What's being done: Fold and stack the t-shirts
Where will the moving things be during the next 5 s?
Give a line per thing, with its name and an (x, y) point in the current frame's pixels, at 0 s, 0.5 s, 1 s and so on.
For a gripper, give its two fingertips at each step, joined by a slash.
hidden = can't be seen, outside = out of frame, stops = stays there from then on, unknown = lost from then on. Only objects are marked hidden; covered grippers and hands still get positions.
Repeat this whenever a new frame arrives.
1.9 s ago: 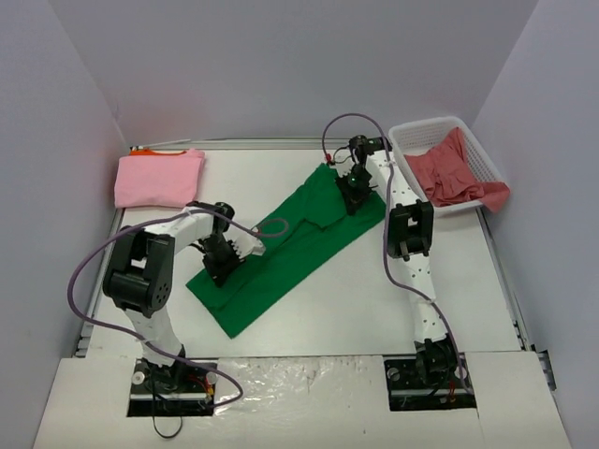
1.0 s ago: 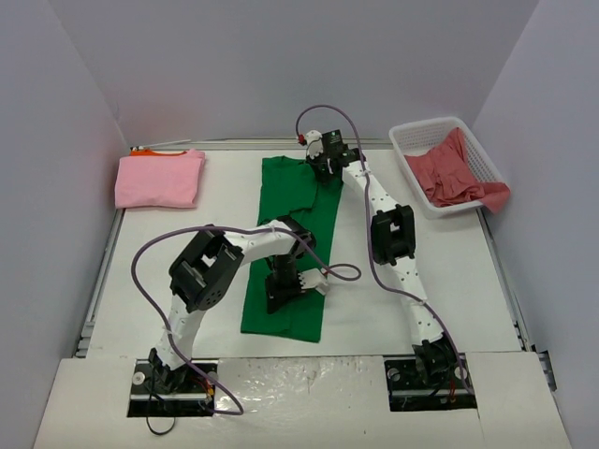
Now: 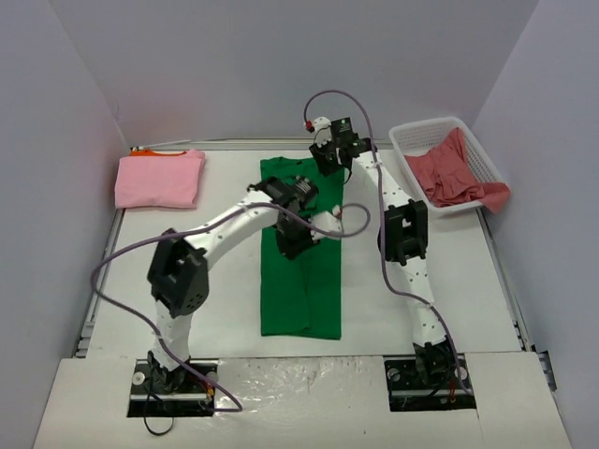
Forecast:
green t-shirt: (301, 248) (301, 248) (301, 248) (302, 240) (303, 231) (303, 224) (300, 220) stops
robot's left gripper: (292, 256)/(292, 258) (245, 289)/(245, 294) (271, 292)/(271, 292) (283, 295)/(283, 295) (281, 280)/(281, 280) (287, 263)/(287, 263) (279, 251)/(279, 251) (268, 262)/(269, 269) (252, 281)/(252, 290) (261, 282)/(261, 291) (268, 296)/(268, 296)
robot's right gripper: (320, 170)/(325, 166) (346, 224)/(355, 213) (344, 272)/(344, 272) (334, 278)/(334, 278) (333, 272)/(333, 272) (332, 239)/(332, 239) (334, 238)/(334, 238) (346, 229)/(348, 227) (378, 236)/(381, 233) stops

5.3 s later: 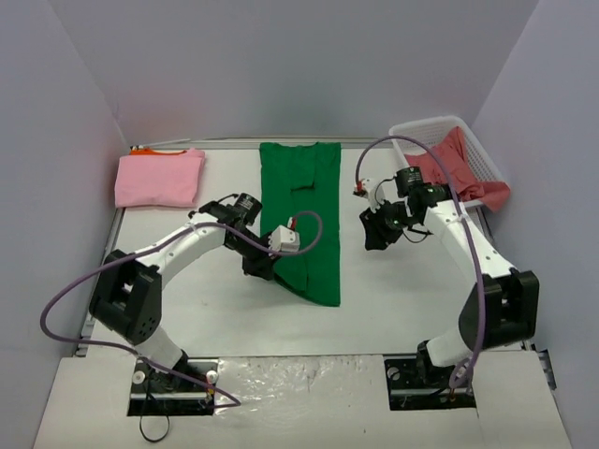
robot's left gripper: (271, 281)/(271, 281) (268, 297)/(268, 297) (266, 294)/(266, 294) (266, 294)/(266, 294) (265, 294)/(265, 294) (261, 291)/(261, 291) (261, 300)/(261, 300) (257, 267)/(257, 267) (256, 243)/(256, 243) (258, 224)/(258, 224) (260, 200)/(263, 208)
robot's right gripper: (368, 249)/(371, 245) (360, 284)/(361, 276) (344, 302)/(343, 294) (337, 312)/(335, 304) (334, 304)/(334, 304) (343, 292)/(343, 292) (350, 296)/(350, 296) (344, 272)/(344, 272) (339, 235)/(339, 235) (335, 216)/(335, 216) (333, 204)/(335, 192)

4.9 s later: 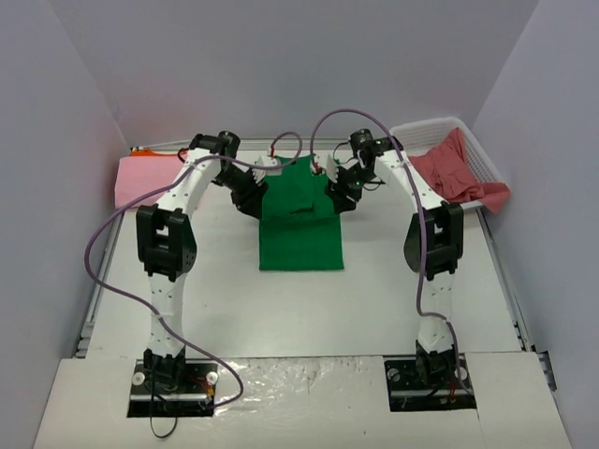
green t-shirt: (299, 214) (299, 214) (299, 214) (299, 214) (299, 214) (299, 214) (299, 214) (297, 230) (294, 248) (291, 253) (287, 252)
robot's left gripper: (259, 212)/(261, 217) (251, 212)/(255, 221) (257, 265)/(259, 277) (260, 259)/(263, 271) (262, 264)/(264, 276) (264, 269)/(264, 269) (263, 268)/(263, 268) (257, 272)/(257, 272) (251, 280)/(251, 280) (246, 285)/(246, 285) (239, 274)/(239, 274)
robot's right gripper: (335, 211)/(336, 202) (335, 202)/(339, 188) (333, 256)/(335, 242) (334, 270)/(335, 258) (333, 272)/(334, 261) (335, 274)/(336, 263) (335, 265)/(335, 265) (339, 276)/(339, 276) (345, 278)/(345, 278) (337, 261)/(337, 261) (329, 246)/(329, 246)

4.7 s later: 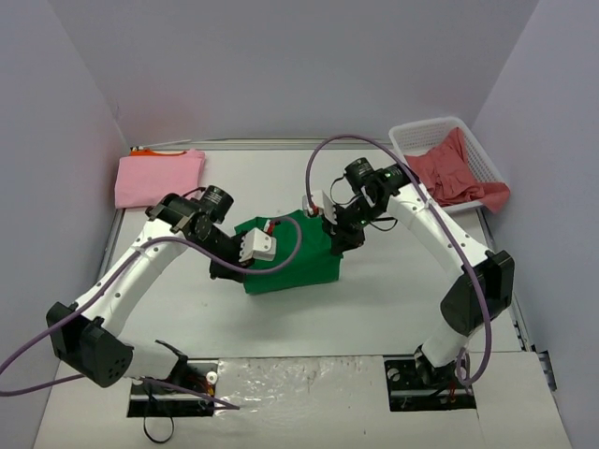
green t-shirt: (288, 253) (286, 252) (285, 245) (285, 244) (285, 244) (285, 244) (285, 244) (287, 236) (316, 212) (311, 219) (310, 219)
robot's left gripper: (243, 280)/(243, 281) (236, 264)/(236, 264) (232, 221)/(235, 230) (217, 192)/(225, 205) (176, 196)/(194, 204) (171, 231)/(192, 230) (169, 234)/(189, 232) (172, 237)/(192, 234) (190, 233)/(204, 225) (242, 227)/(251, 210) (265, 237)/(276, 219)
robot's right gripper: (334, 255)/(334, 255) (325, 237)/(325, 237) (310, 197)/(313, 179) (319, 215)/(326, 195) (313, 251)/(321, 223) (271, 285)/(270, 258) (267, 288)/(266, 264) (264, 265)/(264, 264) (290, 234)/(290, 234) (284, 243)/(284, 243) (285, 242)/(285, 242)

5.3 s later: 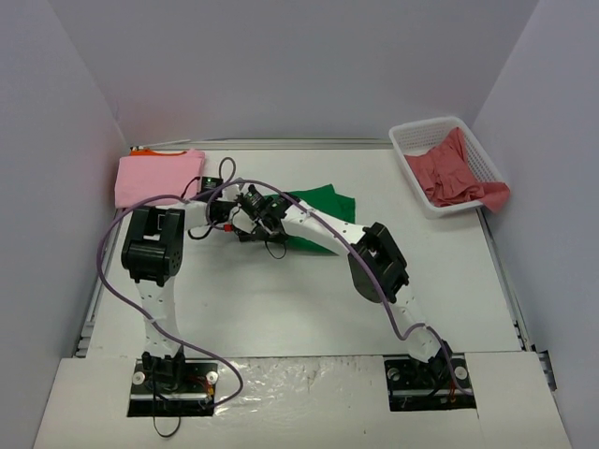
green t-shirt: (310, 220) (310, 220) (311, 221) (301, 218) (250, 190) (213, 181) (203, 177) (199, 168) (187, 164) (166, 164) (155, 172)
robot's left gripper: (269, 236)/(281, 219) (278, 231)/(290, 215) (288, 227)/(289, 227) (278, 221)/(279, 221) (229, 175)/(230, 175) (196, 158)/(197, 158) (188, 151)/(188, 151) (186, 145)/(187, 145) (170, 144)/(171, 144) (146, 145)/(147, 145) (74, 139)/(106, 148)
robot's right gripper: (283, 237)/(283, 237) (283, 233)/(283, 233) (284, 257)/(289, 228) (372, 263)/(384, 233) (360, 280)/(372, 255) stops

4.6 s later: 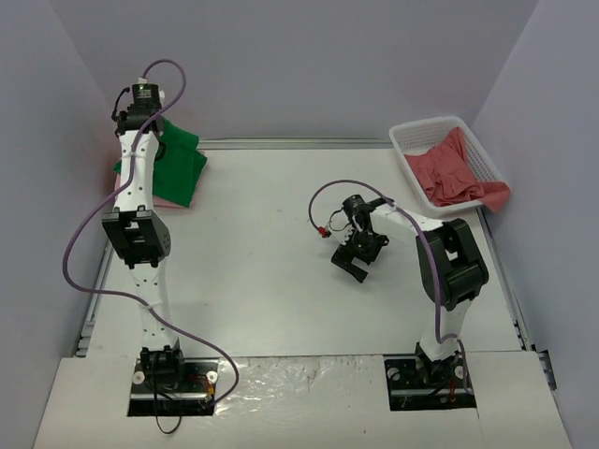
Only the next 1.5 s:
green t-shirt: (162, 164) (154, 174) (150, 179) (150, 179)
robot's left gripper: (134, 146)/(136, 147) (83, 139)/(114, 150) (127, 147)/(165, 154) (175, 199)/(205, 212)
robot's right gripper: (361, 282)/(373, 259) (363, 281)/(376, 258) (363, 280)/(377, 257) (357, 268)/(372, 247)

